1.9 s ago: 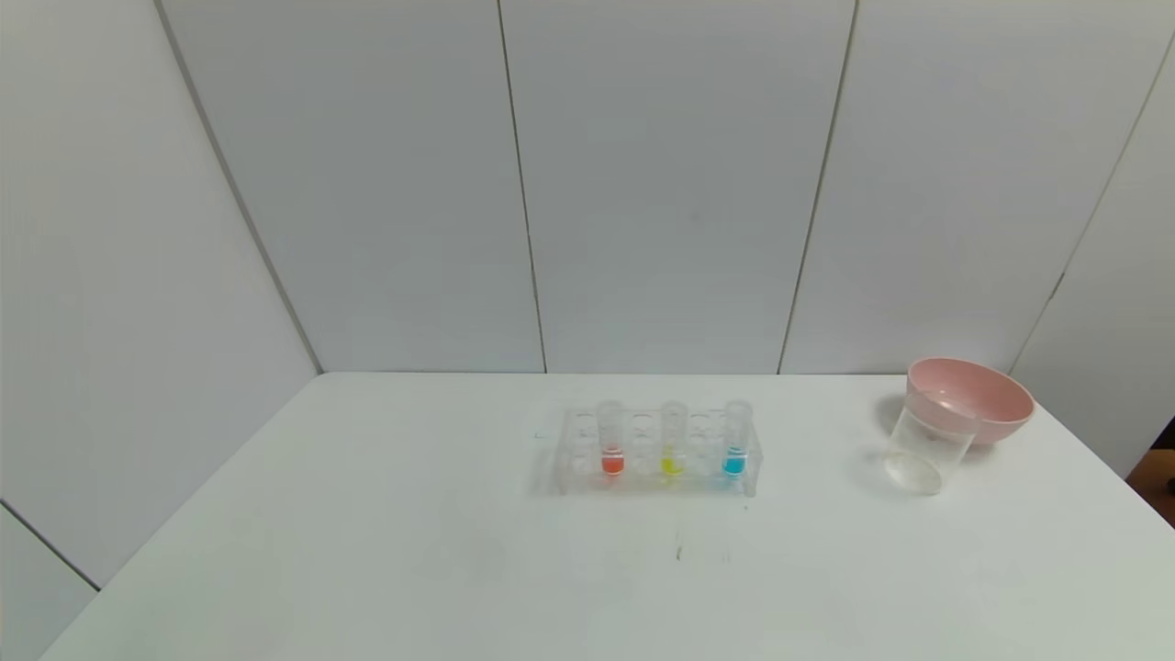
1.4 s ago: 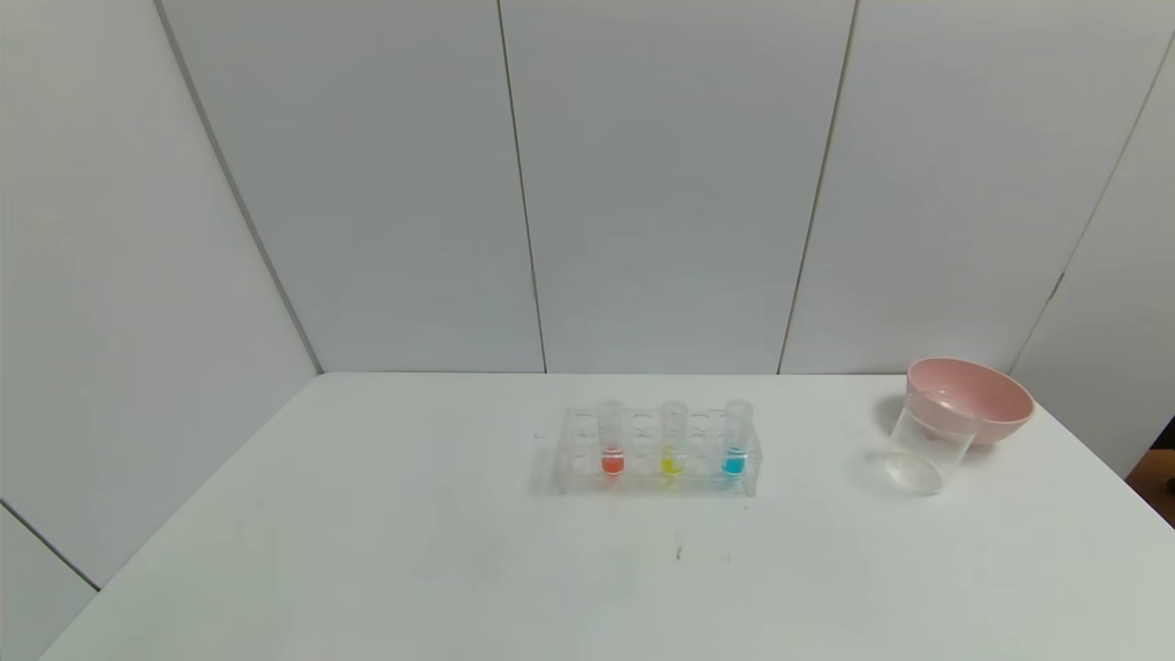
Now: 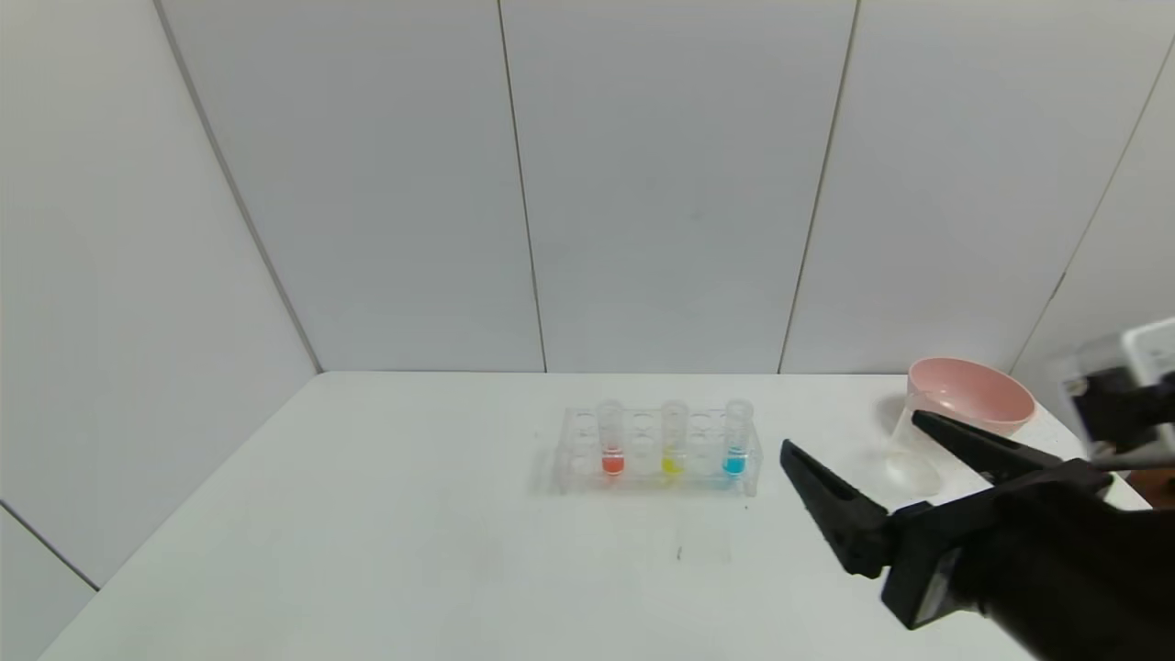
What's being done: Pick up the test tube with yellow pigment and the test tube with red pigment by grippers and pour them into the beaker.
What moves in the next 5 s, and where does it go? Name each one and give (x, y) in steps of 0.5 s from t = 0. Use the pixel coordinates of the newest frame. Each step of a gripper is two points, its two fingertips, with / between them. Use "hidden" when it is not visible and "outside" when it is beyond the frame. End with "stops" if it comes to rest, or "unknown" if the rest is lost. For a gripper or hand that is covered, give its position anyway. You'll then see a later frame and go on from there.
robot's right gripper: (789, 454)/(917, 424) (683, 525)/(811, 501) (637, 531)/(757, 514) (601, 502)/(709, 495) (574, 477)/(670, 475) (569, 467)/(659, 459) (571, 440)/(657, 426) (572, 425)/(654, 411) (574, 416)/(651, 404) (577, 419)/(652, 409) (600, 415)/(639, 412)

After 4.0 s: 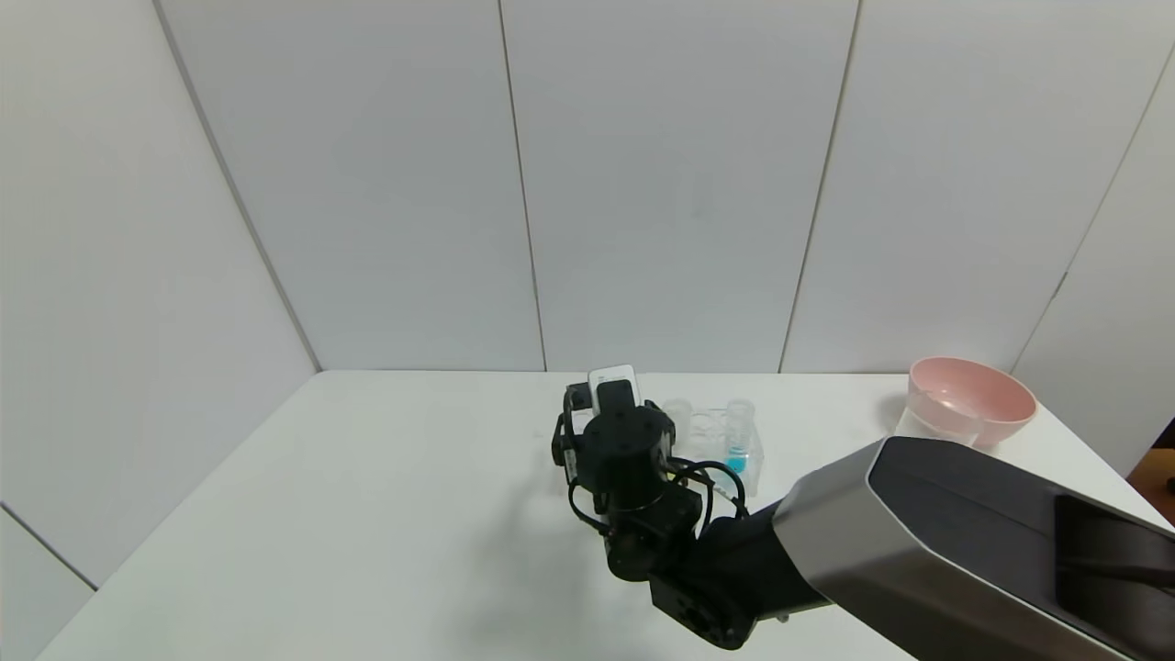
test tube with red pigment: hidden hidden hidden hidden hidden hidden hidden (958, 285) (1075, 284) (1079, 295) (1071, 306)
robot's right gripper: (574, 416)/(651, 404) (577, 419)/(652, 409) (600, 415)/(639, 412) (609, 422)/(632, 421) (606, 396)/(630, 395) (602, 339)/(630, 337) (733, 285)/(762, 281) (932, 265)/(962, 262) (1073, 275)/(1101, 272) (1081, 285)/(1107, 272) (1033, 302)/(1057, 286)

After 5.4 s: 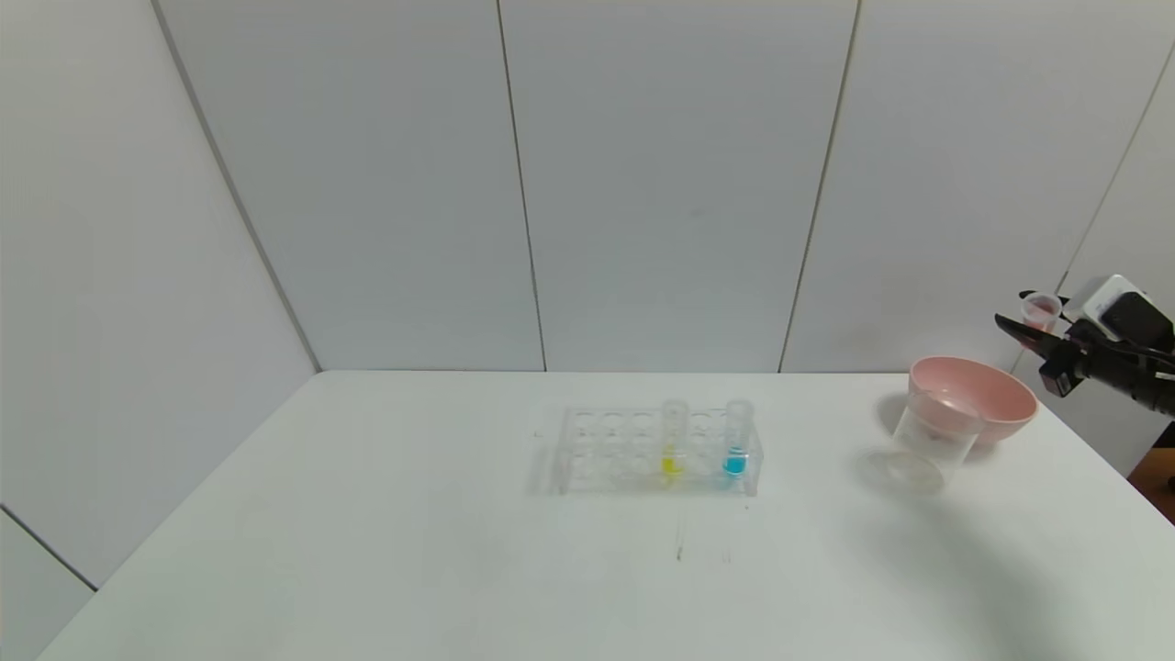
test tube with red pigment: (1039, 316) (1036, 329) (1034, 334) (1031, 333) (1021, 340) (1011, 341) (1006, 345) stops
robot's right gripper: (1006, 322)/(1026, 303) (1009, 338)/(1028, 318) (1004, 340)/(1022, 320) (1002, 341)/(1020, 320) (992, 347)/(1008, 325) (987, 348)/(1002, 327) (985, 349)/(997, 327) (983, 352)/(993, 330) (978, 353)/(986, 330) stops

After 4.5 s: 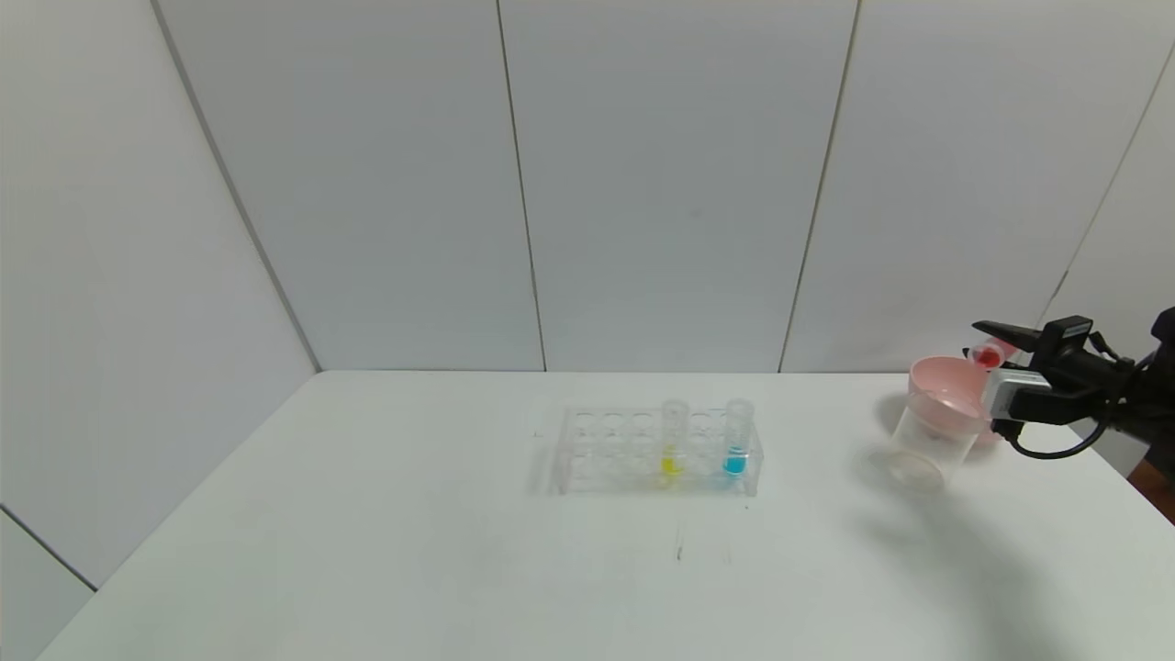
test tube with red pigment: (997, 351) (998, 349) (999, 347) (999, 346) (999, 345) (1011, 330) (1054, 297) (1047, 320) (992, 398) (970, 392) (972, 396)
robot's right gripper: (973, 353)/(980, 331) (973, 355)/(979, 333) (974, 354)/(978, 333) (975, 352)/(979, 331) (974, 353)/(978, 331) (989, 338)/(1002, 315) (1019, 301)/(1044, 290) (1022, 313)/(1046, 309) (991, 333)/(1036, 326) (983, 333)/(1048, 323) (1000, 311)/(1079, 317)

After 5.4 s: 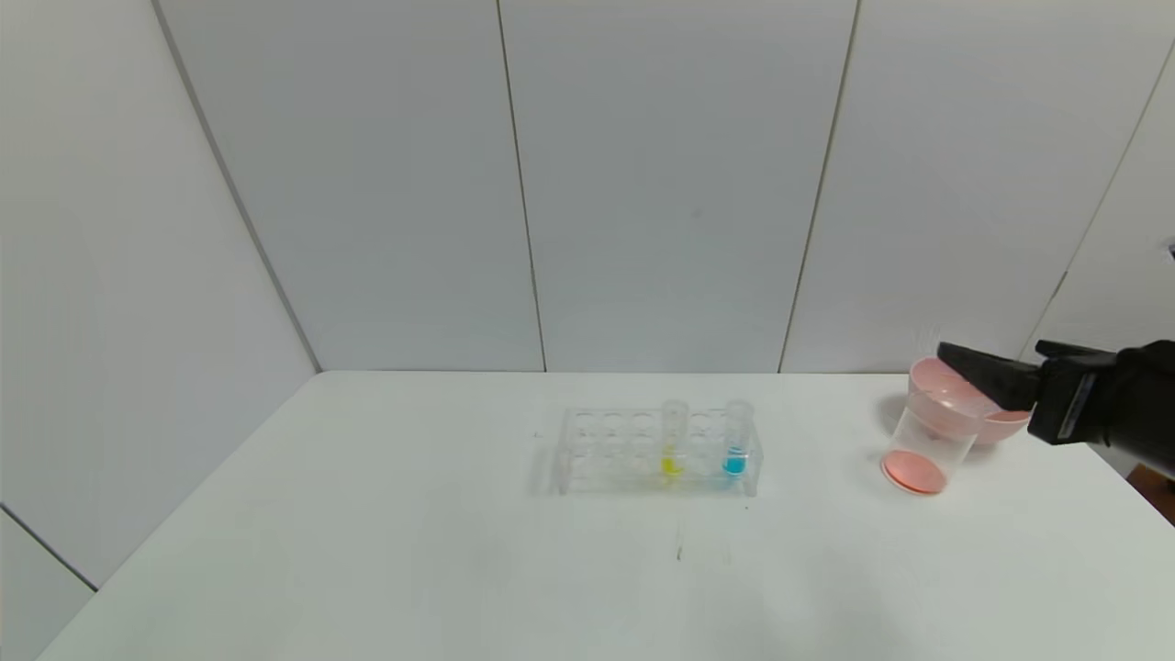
robot's right gripper: (949, 354)/(1044, 352) (861, 492)/(952, 454) (738, 489)/(838, 458) (654, 489)/(756, 470) (648, 458)/(744, 456) (636, 444)/(723, 443) (630, 437)/(711, 436) (636, 431)/(716, 432) (642, 419)/(720, 422) (638, 416)/(715, 418) (643, 426)/(697, 425)

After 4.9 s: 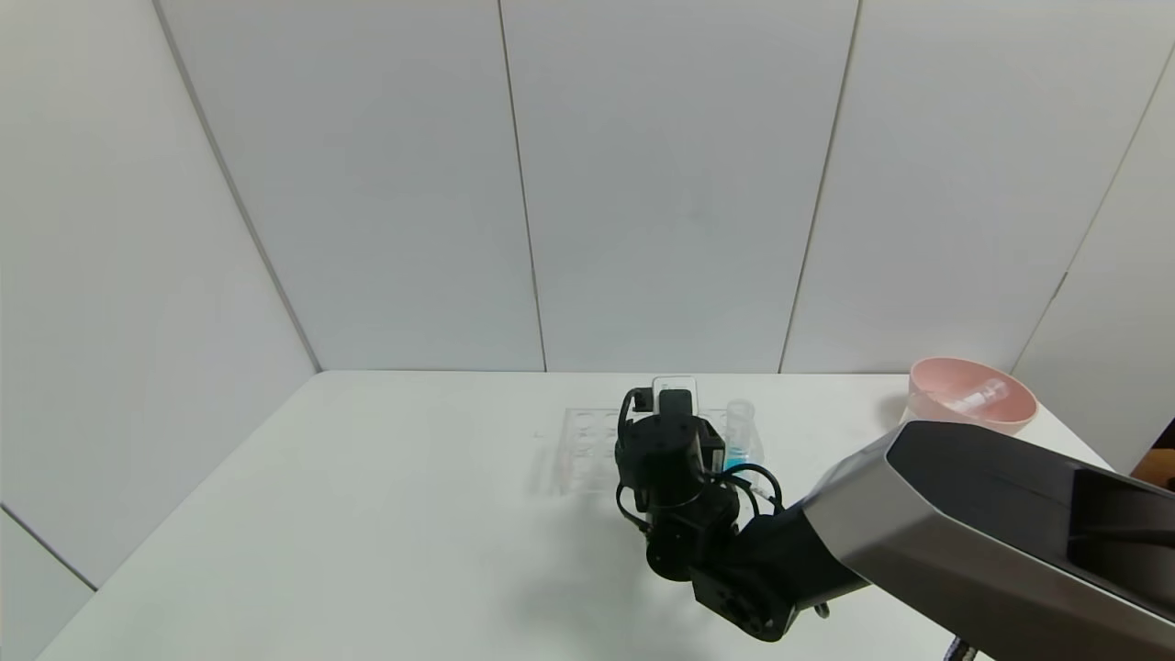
test tube with yellow pigment: hidden hidden hidden hidden hidden (869, 287) (982, 295) (1026, 313) (1021, 334) (1017, 355) (1021, 358)
robot's right gripper: (636, 424)/(705, 424) (662, 425)/(687, 425) (669, 415)/(692, 415) (679, 380)/(704, 381) (717, 305)/(746, 305) (865, 267)/(896, 266) (963, 292)/(992, 291) (1032, 314)/(1058, 304) (1018, 335)/(1041, 321) (988, 359)/(1004, 341) (993, 360)/(1007, 341)

